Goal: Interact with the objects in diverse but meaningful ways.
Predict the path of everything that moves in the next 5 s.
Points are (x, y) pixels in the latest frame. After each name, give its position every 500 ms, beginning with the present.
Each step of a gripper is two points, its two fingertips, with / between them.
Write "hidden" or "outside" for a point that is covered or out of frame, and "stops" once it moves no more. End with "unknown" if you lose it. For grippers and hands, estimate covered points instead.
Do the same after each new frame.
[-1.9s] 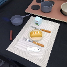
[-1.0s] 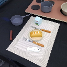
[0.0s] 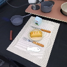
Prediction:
light blue milk carton: (38, 21) (38, 21) (38, 21) (38, 21) (38, 21) (38, 21) (38, 21) (38, 21) (38, 21) (38, 20) (37, 20)
gripper: (35, 7)/(39, 2) (37, 11)/(36, 6) (38, 13)/(36, 8) (39, 16)/(35, 11) (40, 18)/(36, 13) (41, 18)/(36, 13) (42, 19)/(36, 15) (41, 20)/(35, 16) (42, 20)/(35, 17) (41, 19)/(37, 17) (43, 18)/(38, 16)

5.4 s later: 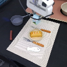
light blue milk carton: (36, 19) (29, 23) (22, 29) (17, 34) hidden hidden (15, 41) stops
gripper: (40, 18)/(35, 15) (32, 22)/(28, 19) (24, 29)/(21, 24) (19, 33)/(16, 29) (16, 38)/(15, 33) (15, 42)/(13, 37) (15, 45)/(13, 37) (17, 41)/(14, 32) (22, 35)/(18, 27) (26, 29)/(21, 22) (25, 23)/(20, 17)

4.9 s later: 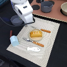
shallow gray frying pan: (18, 20) (18, 20) (18, 20) (18, 20) (18, 20) (18, 20) (18, 20) (18, 20) (18, 20) (20, 19) (21, 18)
gripper: (26, 24)/(20, 18) (24, 20)/(19, 14) (23, 19)/(18, 14) (23, 21)/(19, 16) (23, 22)/(19, 16) (23, 23)/(19, 18) (23, 25)/(20, 20) (23, 26)/(20, 21) (22, 25)/(21, 22) (22, 24)/(22, 24) (22, 24)/(22, 24)

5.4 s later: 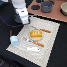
shallow gray frying pan: (22, 18) (22, 13) (26, 15) (28, 10) (30, 4) (32, 4) (33, 3) (33, 2) (34, 3) (34, 4) (35, 5)
gripper: (23, 21)/(23, 21) (21, 17)/(21, 17) (21, 17)/(21, 17) (23, 12)/(23, 12) (26, 5)/(26, 5) (26, 5)/(26, 5) (27, 3)/(27, 3) (28, 3)/(28, 3) (28, 4)/(28, 4) (30, 4)/(30, 4) (30, 5)/(30, 5)

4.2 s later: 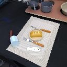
shallow gray frying pan: (34, 3) (35, 4) (35, 5) (35, 5) (34, 5) (34, 5) (34, 5) (34, 5) (34, 5) (34, 5) hidden
gripper: (29, 4)/(29, 4) (30, 4)/(30, 4) (30, 5)/(30, 5) (29, 6)/(31, 5) (28, 4)/(34, 3) outside outside (26, 2)/outside (26, 5)/(35, 3) (27, 10)/(36, 8) (29, 16)/(38, 15)

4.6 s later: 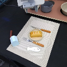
gripper: (28, 11)/(37, 10) (30, 17)/(38, 16) (34, 20)/(42, 19) (34, 23)/(42, 22) (35, 23)/(42, 20) (36, 21)/(44, 18) (38, 21)/(44, 16) (39, 20)/(43, 14) (39, 21)/(41, 15) (37, 25)/(40, 19) (36, 28)/(38, 22)

